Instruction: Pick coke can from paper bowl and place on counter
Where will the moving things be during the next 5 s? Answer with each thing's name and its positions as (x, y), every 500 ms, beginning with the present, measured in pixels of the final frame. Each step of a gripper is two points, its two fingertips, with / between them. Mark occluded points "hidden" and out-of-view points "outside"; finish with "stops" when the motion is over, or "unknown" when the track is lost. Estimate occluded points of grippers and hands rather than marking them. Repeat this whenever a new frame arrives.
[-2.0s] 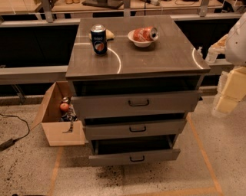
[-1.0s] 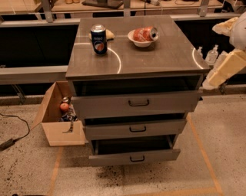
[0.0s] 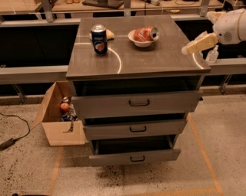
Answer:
red coke can: (145, 34) (145, 34) (145, 34) (145, 34) (145, 34) (145, 34) (145, 34) (145, 34) (145, 34) (145, 33) (145, 28)
robot gripper: (183, 51)/(208, 15) (181, 48)/(206, 13) (173, 49)/(198, 16) (165, 48)/(190, 18) (160, 45)/(184, 18) (154, 42)/(179, 18) (149, 41)/(172, 18) (143, 41)/(166, 22) (140, 39)/(160, 24) (142, 37)/(150, 28) (143, 32)/(149, 22)

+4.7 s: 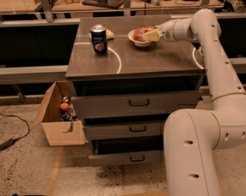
red coke can: (146, 33) (145, 25) (148, 19) (153, 18) (158, 26) (155, 31) (153, 37) (151, 41) (150, 43) (150, 45) (150, 47)
robot gripper: (143, 37)/(149, 28) (143, 29)/(149, 19) (148, 23)/(152, 12) (154, 22)/(156, 10) (160, 30)/(160, 18) (158, 35)/(157, 22) (156, 41)/(154, 26) (155, 45)/(151, 30) (154, 47)/(150, 31) (154, 49)/(150, 33) (154, 51)/(150, 34)

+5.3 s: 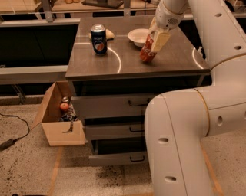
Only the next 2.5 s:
robot gripper: (153, 51)/(150, 34) (154, 53)/(149, 33) (157, 57)/(149, 27) (162, 59)/(152, 21) (174, 55)/(169, 15) (183, 53)/(181, 11)

